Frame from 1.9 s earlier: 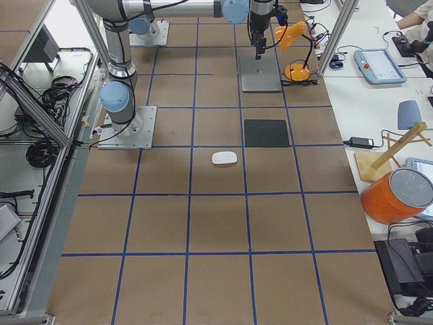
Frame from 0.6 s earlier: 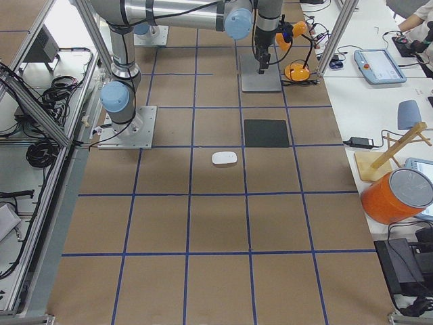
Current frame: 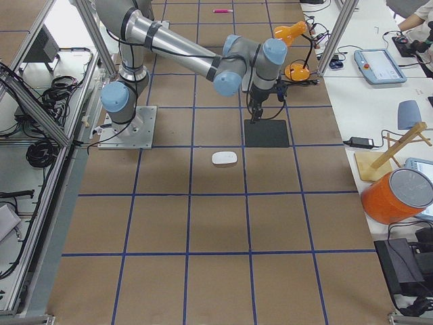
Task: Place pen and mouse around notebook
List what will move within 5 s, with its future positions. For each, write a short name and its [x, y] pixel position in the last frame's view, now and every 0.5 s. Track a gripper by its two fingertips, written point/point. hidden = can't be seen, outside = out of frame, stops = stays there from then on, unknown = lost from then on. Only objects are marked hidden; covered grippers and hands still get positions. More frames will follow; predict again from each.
white computer mouse: [225, 158] [225, 158] [225, 158] [225, 158] [233, 151] [249, 139] [266, 127] stops
robot's left gripper: outside outside outside outside/[223, 0] [222, 2]/[222, 8] [223, 6]/[223, 12] [223, 9]/[223, 12] [223, 10]/[223, 12] [222, 10]/[222, 11] [227, 3]/[227, 5] [233, 7]/[234, 8]
robot's right gripper: [251, 107]/[252, 123] [233, 138]/[236, 153] [227, 146]/[230, 161] [224, 149]/[228, 165] [228, 153]/[230, 163] [247, 138]/[249, 148] [269, 123]/[270, 132] [269, 123]/[270, 132] [271, 120]/[273, 133] [272, 90]/[274, 105] [260, 61]/[262, 75]

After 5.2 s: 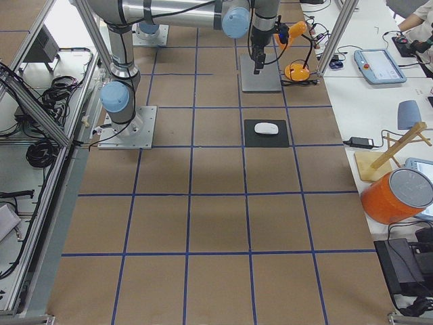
pink pen: hidden hidden hidden [225, 56] [225, 62] [225, 69] [224, 70] stops
robot's left gripper: [234, 10]/[235, 12] [235, 27]/[237, 28] [230, 45]/[232, 46] [225, 58]/[227, 59] [226, 66]/[229, 67] [225, 70]/[228, 70] [223, 71]/[226, 72] [223, 72]/[226, 72] [222, 71]/[225, 72] [219, 64]/[233, 68] [228, 47]/[239, 54]
robot's right gripper: [254, 60]/[256, 74] [243, 58]/[246, 72] [245, 54]/[246, 68] [246, 53]/[247, 68] stops

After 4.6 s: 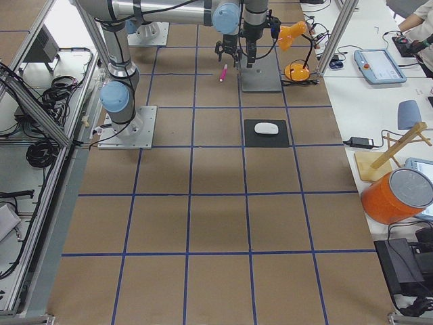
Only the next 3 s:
robot's left gripper: [221, 61]/[234, 66] [230, 43]/[240, 50] [235, 23]/[242, 32] [239, 3]/[243, 11] outside outside outside

